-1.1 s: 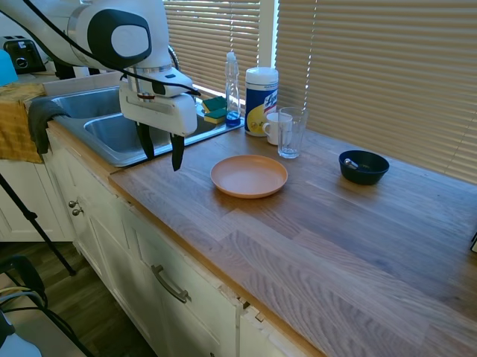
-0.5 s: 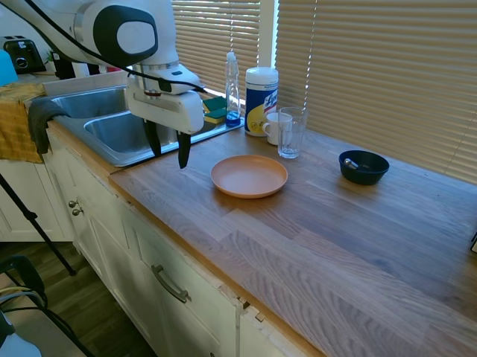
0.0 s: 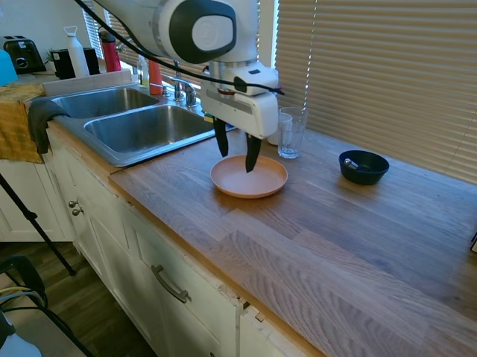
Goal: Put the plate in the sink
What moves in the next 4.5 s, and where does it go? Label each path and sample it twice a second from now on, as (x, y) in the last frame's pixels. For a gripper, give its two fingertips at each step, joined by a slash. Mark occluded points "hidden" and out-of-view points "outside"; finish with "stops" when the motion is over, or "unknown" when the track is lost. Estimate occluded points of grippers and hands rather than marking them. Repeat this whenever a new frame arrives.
orange plate: (249, 176) (249, 176) (249, 176) (249, 176) (247, 175) (246, 174) (229, 155) (209, 132) (171, 121) (153, 135)
gripper: (250, 167)/(226, 153) (281, 184)/(258, 167) (284, 189)/(261, 170) (279, 193)/(259, 175) (276, 192)/(264, 181) (271, 188)/(269, 186) (265, 179)/(265, 179) (240, 137)/(240, 137) (189, 117)/(189, 117) (166, 127)/(166, 127)

